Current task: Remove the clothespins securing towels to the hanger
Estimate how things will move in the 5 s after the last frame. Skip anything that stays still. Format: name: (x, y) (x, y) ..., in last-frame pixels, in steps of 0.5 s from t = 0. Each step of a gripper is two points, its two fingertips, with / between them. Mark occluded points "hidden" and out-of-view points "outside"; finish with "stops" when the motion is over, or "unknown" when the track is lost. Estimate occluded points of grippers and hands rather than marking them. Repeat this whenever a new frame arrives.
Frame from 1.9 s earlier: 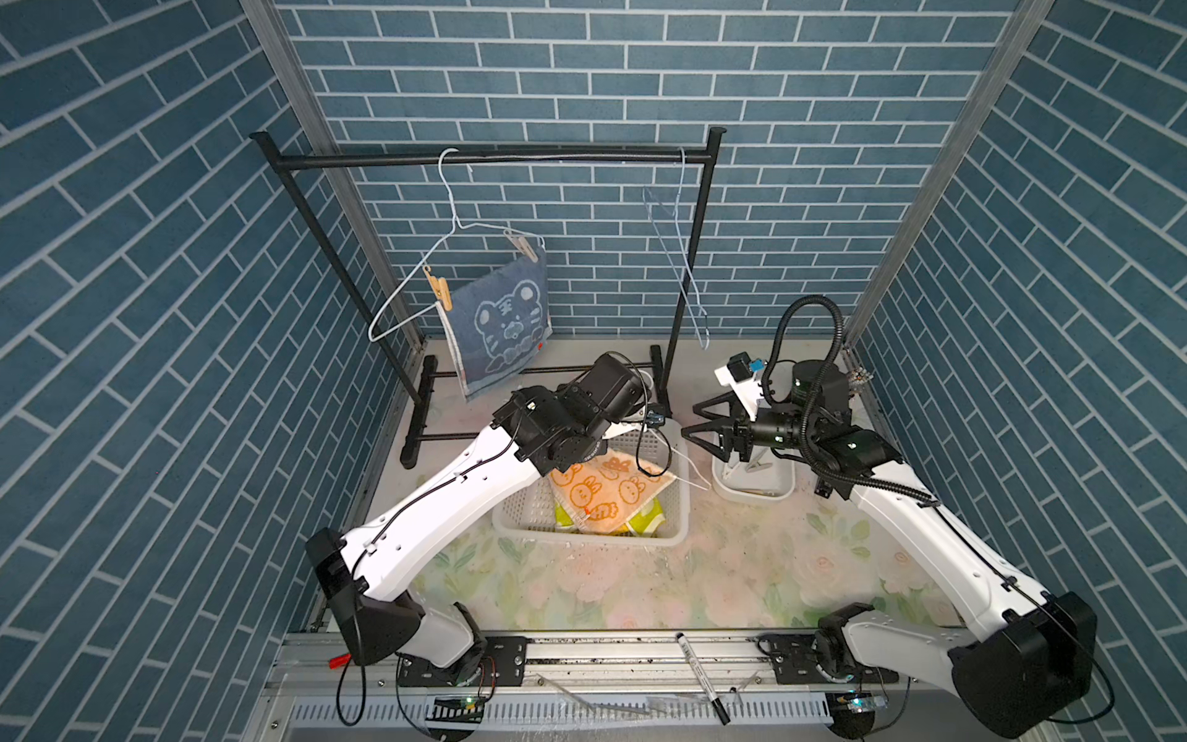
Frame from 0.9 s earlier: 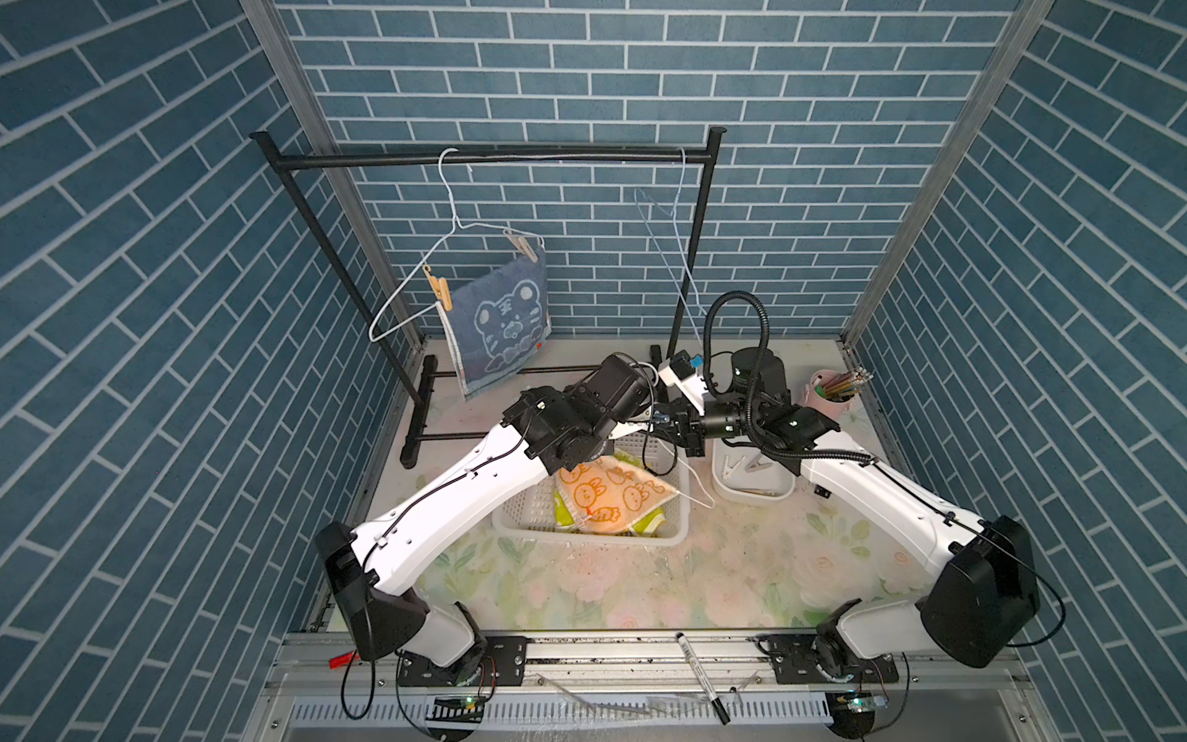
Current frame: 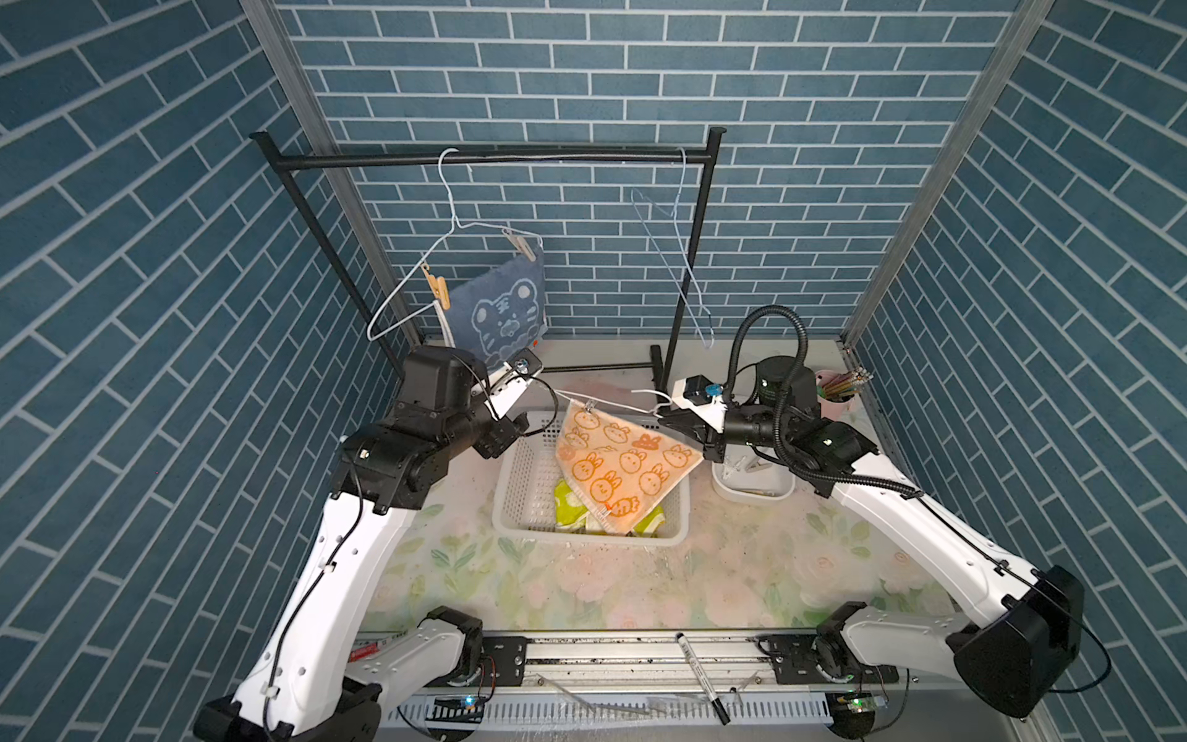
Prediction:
cream wire hanger: (645, 419) (627, 440) (619, 440) (618, 440) (618, 442) (618, 443) (618, 443) (618, 449) (622, 461) stops
pale pink clothespin: (588, 404) (590, 427) (579, 433) (573, 436) (571, 438) (569, 440) (569, 440) (565, 439) (575, 436) (597, 419) (606, 413)
left gripper: (517, 404)/(529, 429) (529, 403)/(540, 417) (541, 421)/(549, 442) (556, 425)/(561, 449) (566, 429)/(570, 447) (569, 434)/(571, 445) (569, 437)/(571, 444) (562, 438)/(564, 443) (568, 433)/(571, 439) (593, 414)/(595, 420) (600, 408)/(602, 415)
right gripper: (660, 410)/(657, 416) (660, 447)/(658, 454) (653, 450)/(651, 456) (645, 451)/(643, 457) (641, 453)/(640, 458) (640, 454)/(638, 460) (638, 453)/(636, 458) (636, 456)/(634, 464) (639, 467)/(634, 488) (664, 454)/(653, 484) (635, 413)/(627, 441)

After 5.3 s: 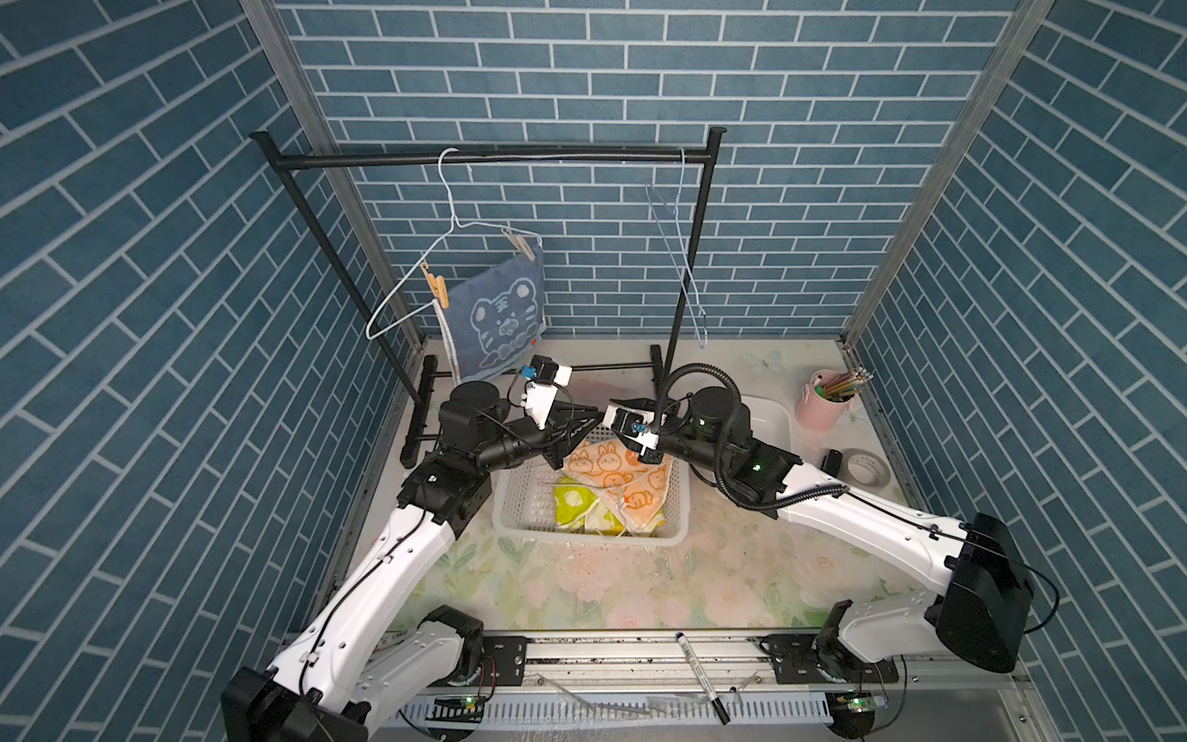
cream wire hanger: (623, 464) (623, 464) (623, 464) (623, 464) (623, 464) (623, 464) (623, 464) (623, 464) (623, 465) (626, 460) (647, 445)
pale pink clothespin: (606, 416) (610, 417) hidden hidden (753, 485) hidden hidden hidden hidden hidden hidden
left gripper: (601, 412)/(603, 417) (592, 399)/(605, 421) (570, 410)/(573, 434) (552, 421)/(547, 446) (551, 427)/(547, 449) (554, 432)/(552, 454) (554, 432)/(551, 455) (550, 430)/(547, 455) (546, 430)/(544, 456) (535, 432)/(534, 459) (548, 438)/(547, 464)
right gripper: (614, 401)/(606, 425) (612, 414)/(608, 421) (689, 432)/(686, 440) (755, 443)/(751, 456) (757, 429)/(759, 455) (717, 439)/(716, 467) (663, 463)/(659, 491) (636, 476)/(634, 497) (618, 486)/(616, 497) (614, 470)/(611, 478) (639, 424)/(635, 431)

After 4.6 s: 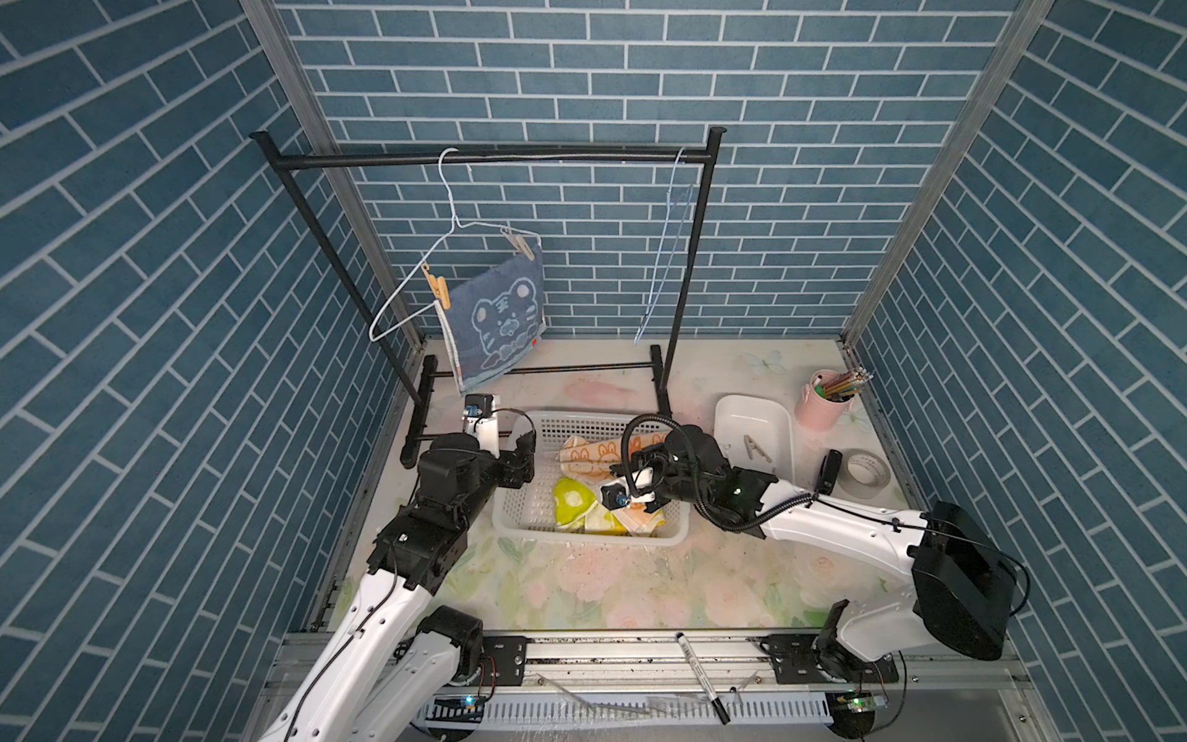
orange patterned towel: (621, 477) (620, 466) (621, 462) (620, 462) (619, 462) (619, 462) (613, 462) (599, 456) (606, 453) stops
cream wire hanger: (627, 458) (652, 441) (665, 444) (668, 445) (668, 445) (668, 445) (663, 438) (659, 429) (669, 440) stops
left gripper: (532, 432)/(532, 460) (552, 440)/(551, 465) (570, 433)/(566, 457) (584, 418)/(575, 443) (584, 418)/(578, 435) (581, 421)/(579, 429) (573, 409)/(569, 416) (562, 400)/(560, 408) (563, 427)/(555, 449) (607, 439)/(592, 466) (650, 460)/(634, 485)
right gripper: (614, 466)/(610, 473) (645, 413)/(641, 420) (652, 404)/(649, 411) (653, 406)/(649, 413) (653, 407)/(649, 414) (653, 408)/(649, 415) (659, 408)/(655, 416) (662, 404)/(658, 411) stops

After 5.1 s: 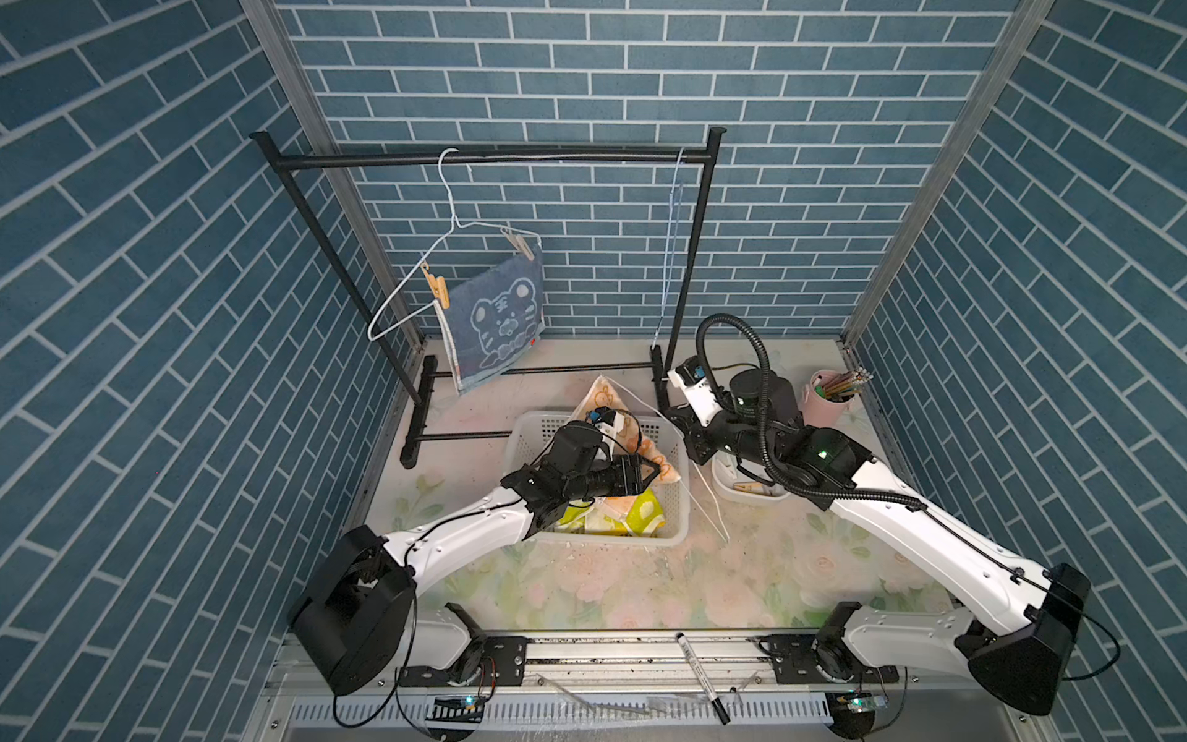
orange patterned towel: (610, 451) (610, 451) (610, 451) (622, 462) (634, 449) (568, 469) (600, 484) stops
cream wire hanger: (675, 441) (675, 441) (675, 441) (677, 441) (683, 441) (694, 444) (697, 448) (701, 453) (683, 456) (673, 467) (670, 467)
left gripper: (658, 466)/(642, 490) (665, 461)/(652, 480) (663, 462)/(657, 471) (654, 453)/(651, 460) (630, 435)/(628, 442) (587, 399)/(585, 406) (593, 434)/(587, 467) (555, 467)/(556, 501) (577, 441)/(562, 480) (627, 406)/(627, 441) (630, 411)/(630, 436)
right gripper: (670, 408)/(666, 416) (670, 406)/(666, 414) (671, 406)/(667, 414) (674, 406)/(671, 414) (680, 407)/(677, 415) (689, 410)/(685, 417) (691, 410)/(688, 417) (694, 410)/(690, 417) (688, 419)/(684, 425) (673, 425)/(671, 430) (689, 438)/(681, 452)

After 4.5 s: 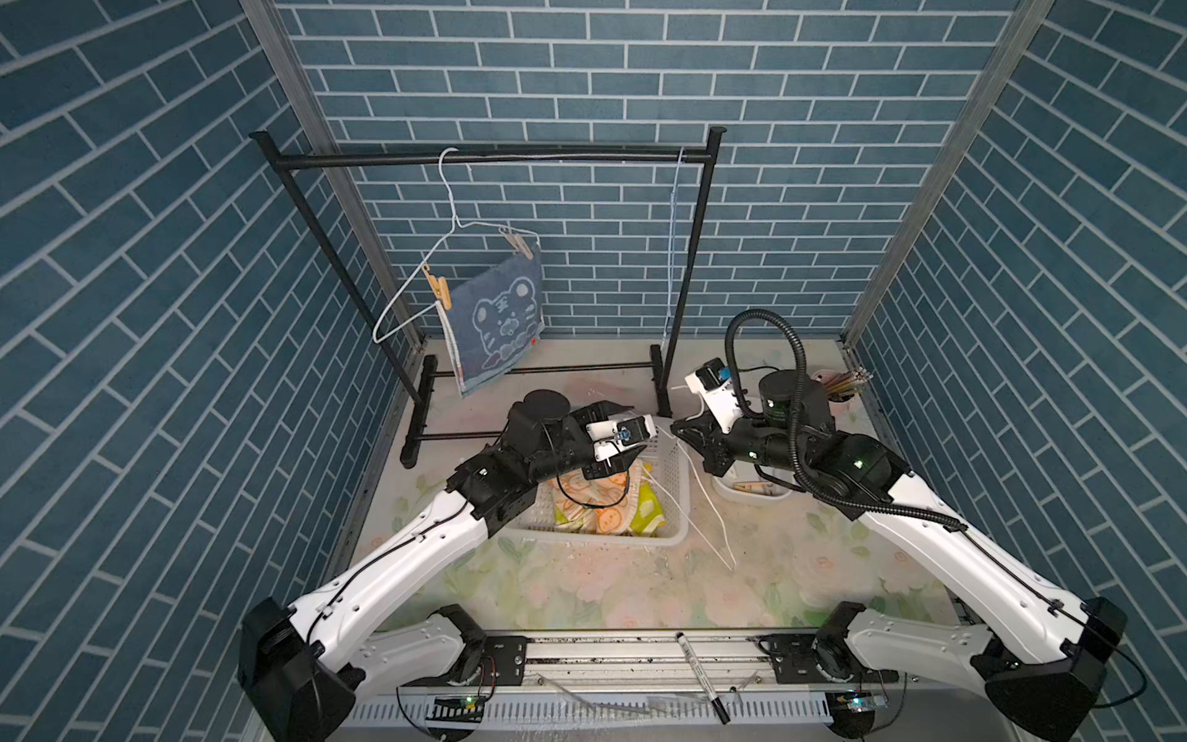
cream wire hanger: (673, 467) (670, 467) (666, 466) (659, 459) (647, 442) (636, 415) (625, 346) (614, 278) (607, 225) (619, 239) (621, 244)
left gripper: (627, 406)/(627, 441) (630, 411)/(630, 436) (633, 415)/(633, 430) (629, 413)/(631, 429) (615, 402)/(624, 434) (596, 395)/(612, 439) (556, 404)/(583, 443) (515, 412)/(555, 447) (483, 419)/(533, 450) (489, 416)/(537, 448) (485, 358)/(545, 392)
right gripper: (673, 425)/(671, 430) (689, 438)/(681, 452) (705, 452)/(690, 473) (711, 462)/(695, 484) (705, 467)/(695, 480) (693, 458)/(689, 464) (662, 394)/(659, 401) (631, 330)/(629, 338) (607, 279)/(605, 289) (610, 285)/(606, 295) (652, 275)/(658, 312)

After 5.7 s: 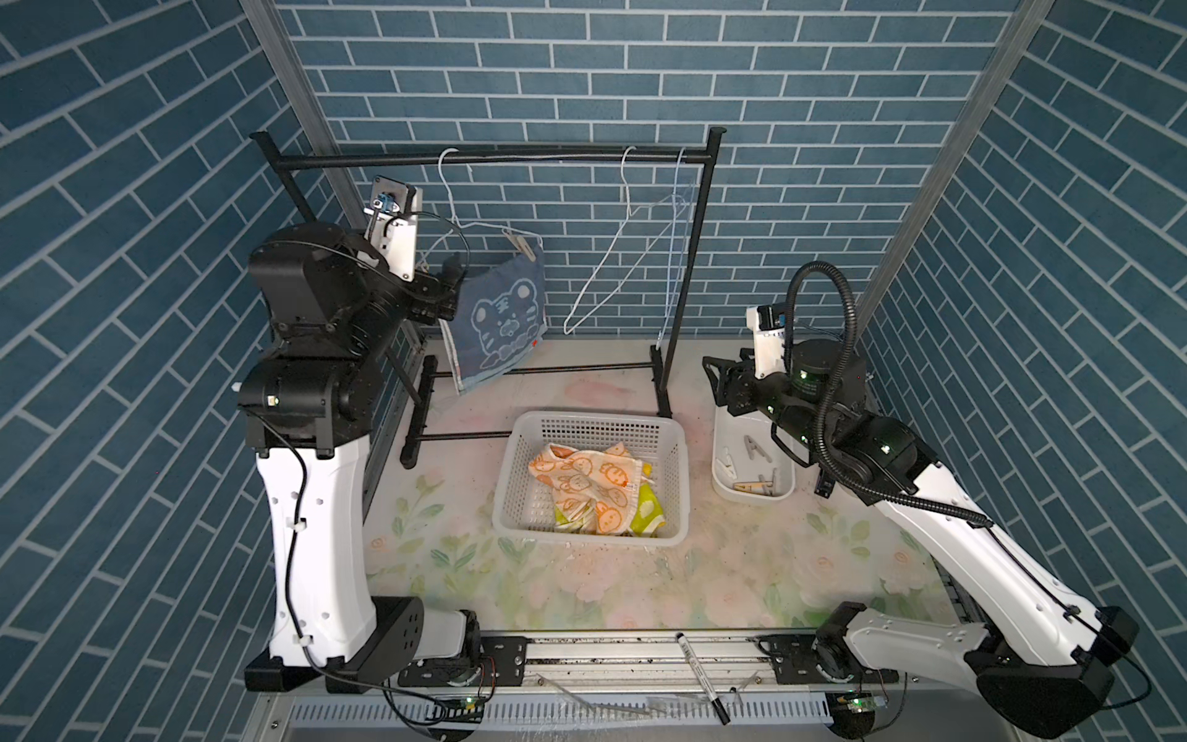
white wire hanger: (452, 254) (452, 254) (460, 256) (477, 257) (471, 249) (472, 270) (480, 330) (497, 387) (534, 416) (571, 429) (579, 430)
blue bear towel: (497, 321) (497, 321) (497, 319) (508, 318) (503, 311) (507, 329) (522, 379) (541, 433) (561, 465) (573, 471) (575, 469)
orange clothespin: hidden (443, 293) (449, 293) (465, 294) (460, 290) (458, 313) (469, 372) (488, 427) (506, 449) hidden hidden
beige clothespin: (519, 243) (519, 243) (514, 239) (519, 239) (518, 227) (516, 241) (529, 290) (549, 348) (584, 389) (619, 401) (619, 397)
left gripper: (441, 265)/(462, 271) (432, 265)/(449, 273) (441, 278)/(449, 282) (450, 275)/(456, 279) (441, 270)/(448, 272) (438, 296)/(445, 299) (447, 357)/(454, 361) (468, 413)/(475, 417) (514, 437)/(521, 441) (562, 444)/(568, 450) (577, 441)/(582, 447)
right gripper: (703, 360)/(716, 395) (712, 390)/(723, 423) (712, 391)/(723, 425) (709, 397)/(721, 430) (709, 398)/(721, 432) (709, 399)/(721, 432) (704, 399)/(718, 432) (694, 395)/(711, 428) (665, 386)/(687, 418) (627, 383)/(650, 413) (606, 388)/(625, 416)

